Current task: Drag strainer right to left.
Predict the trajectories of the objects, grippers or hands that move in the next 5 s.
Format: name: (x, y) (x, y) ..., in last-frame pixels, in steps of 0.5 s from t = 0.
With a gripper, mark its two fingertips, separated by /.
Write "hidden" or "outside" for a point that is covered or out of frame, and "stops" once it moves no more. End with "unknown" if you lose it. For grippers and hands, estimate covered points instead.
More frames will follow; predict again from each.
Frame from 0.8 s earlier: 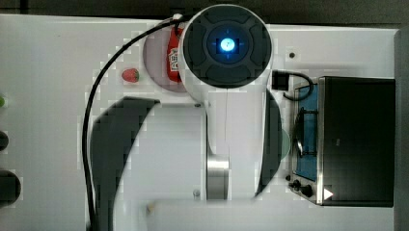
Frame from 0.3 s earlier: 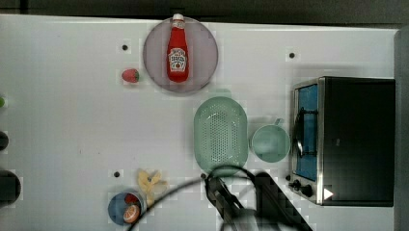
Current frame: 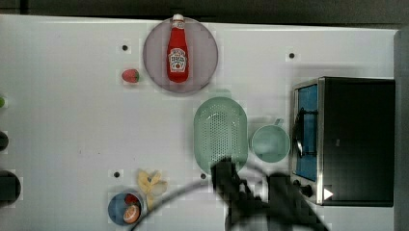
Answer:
green oval strainer: (220, 135) (220, 135) (220, 135) (220, 135) (218, 133) (204, 136) (180, 143) (159, 141) (139, 137) (119, 133) (103, 135)
gripper: (257, 210)/(227, 170) (227, 166)/(210, 137) (218, 155)/(211, 128) (211, 144)/(207, 119) (202, 147)/(198, 121) (183, 148)/(182, 122) (161, 156)/(162, 131) (131, 152)/(131, 126) (113, 145)/(114, 119) (98, 141)/(99, 115) (82, 145)/(85, 119)

